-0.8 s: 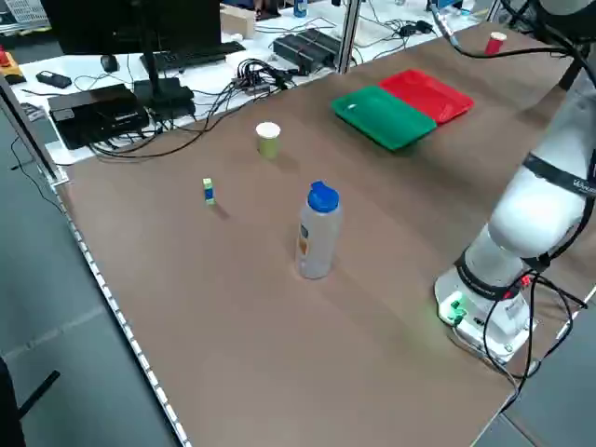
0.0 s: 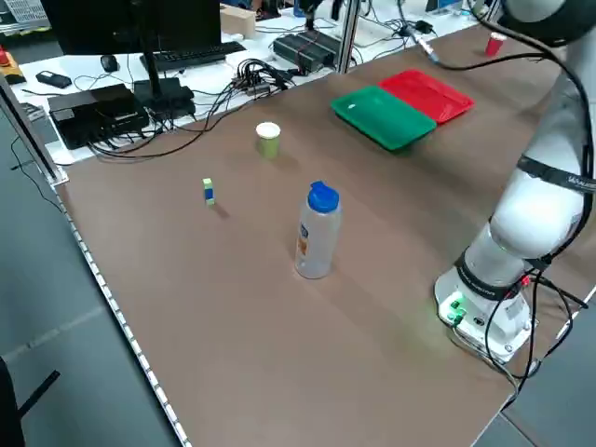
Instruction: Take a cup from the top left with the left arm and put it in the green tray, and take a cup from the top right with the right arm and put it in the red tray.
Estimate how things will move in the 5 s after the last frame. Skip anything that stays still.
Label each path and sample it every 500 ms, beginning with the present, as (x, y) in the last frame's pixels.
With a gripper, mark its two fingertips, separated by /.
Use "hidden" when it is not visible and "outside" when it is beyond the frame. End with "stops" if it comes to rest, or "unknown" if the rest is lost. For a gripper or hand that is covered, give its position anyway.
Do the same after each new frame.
green paper cup: (268, 140) (268, 140) (268, 140) (268, 139) (266, 138) (265, 137) (295, 125) (347, 106) (378, 98) (379, 107) (379, 113)
left gripper: (309, 28)/(335, 20) (291, 63)/(314, 55) (273, 99)/(293, 90) (264, 122)/(279, 114) (266, 125)/(277, 120) (268, 129)/(274, 125) (300, 118)/(303, 116) (350, 99)/(353, 96) (380, 90)/(382, 87) (379, 100)/(381, 96) (372, 93)/(378, 88)

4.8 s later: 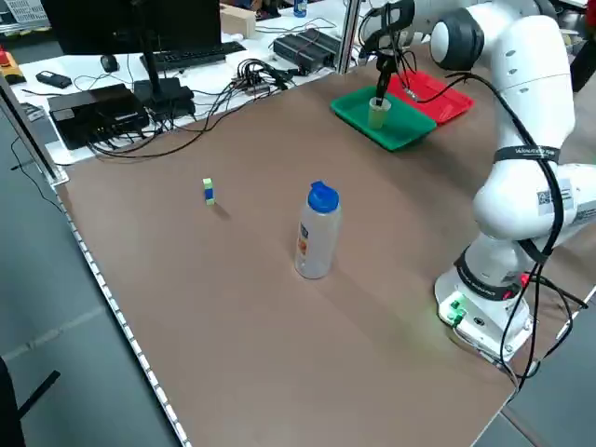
left gripper: (378, 105)/(381, 101) (362, 75)/(373, 70) (346, 45)/(364, 39) (333, 21)/(357, 15) (329, 21)/(355, 14) (326, 20)/(353, 14) stops
right gripper: outside outside outside (431, 70)/(438, 71) (439, 41)/(452, 43) (444, 23)/(460, 25) outside outside outside outside outside

